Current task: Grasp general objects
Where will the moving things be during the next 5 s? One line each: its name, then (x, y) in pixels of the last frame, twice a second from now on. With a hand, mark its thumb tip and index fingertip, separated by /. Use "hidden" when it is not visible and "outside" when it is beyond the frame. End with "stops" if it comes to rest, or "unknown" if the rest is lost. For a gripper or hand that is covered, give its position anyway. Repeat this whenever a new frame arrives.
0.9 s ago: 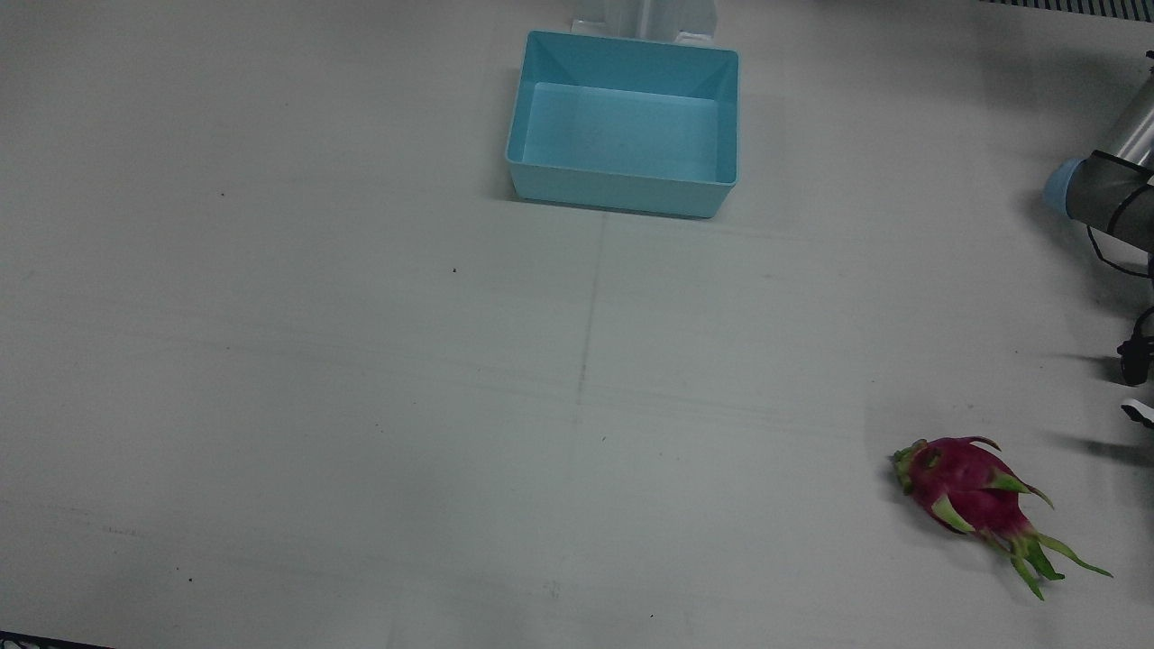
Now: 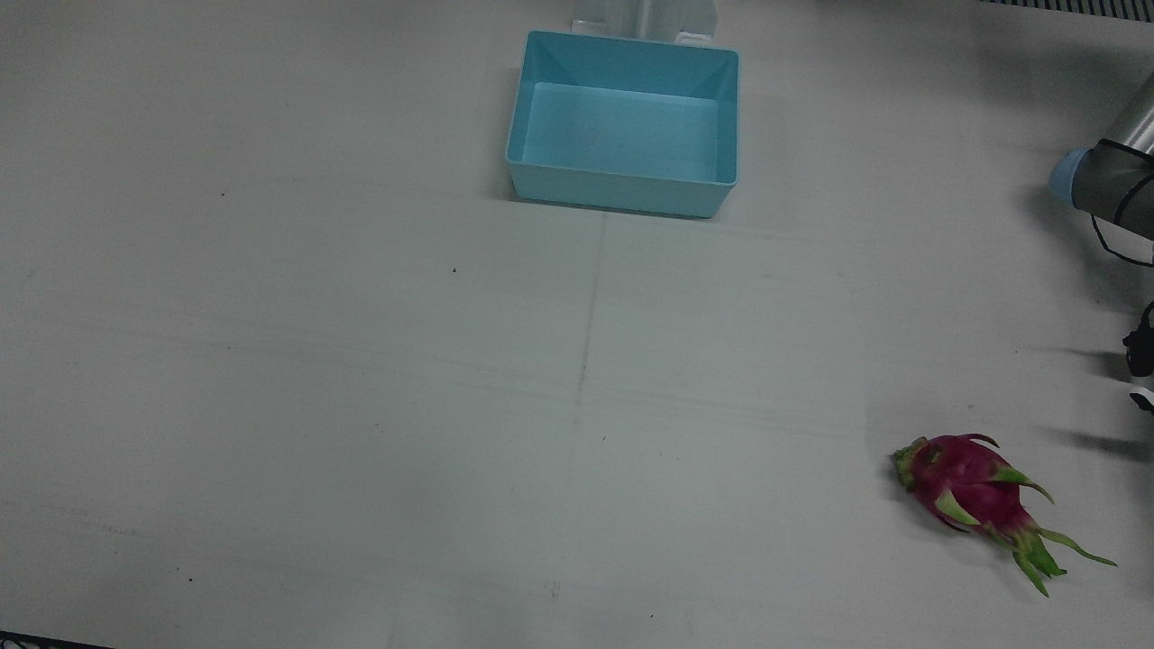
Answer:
five-fingered robot hand: (1131, 393)/(1152, 553) (1134, 393)/(1152, 553) (1068, 366)/(1122, 543) (1001, 338)/(1090, 532) (939, 370)/(1013, 560) (887, 386)/(942, 567) (853, 372)/(883, 534) (860, 381)/(893, 540) (870, 391)/(906, 549) (878, 401)/(918, 557) (878, 409)/(918, 561)

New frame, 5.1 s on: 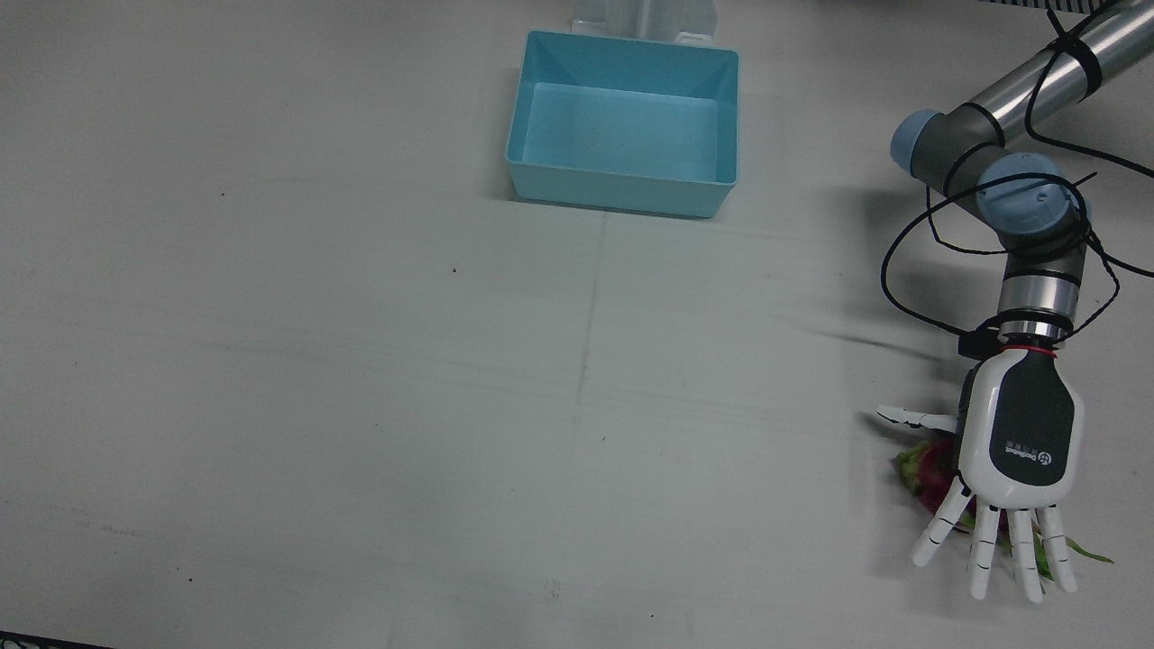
pink dragon fruit: (975, 492) (977, 493) (983, 494) (993, 493) (1003, 493) (975, 465) (915, 416) (849, 362) (743, 280) (636, 198) (600, 128)
five-fingered robot hand: (878, 411)/(918, 562) (878, 421)/(941, 574) (885, 429)/(948, 565) (901, 425)/(949, 543) (918, 414)/(954, 523) (899, 378)/(925, 488) (852, 322)/(871, 443) (802, 262)/(809, 390) (732, 178)/(701, 294) (662, 93)/(593, 197) (644, 32)/(557, 124)

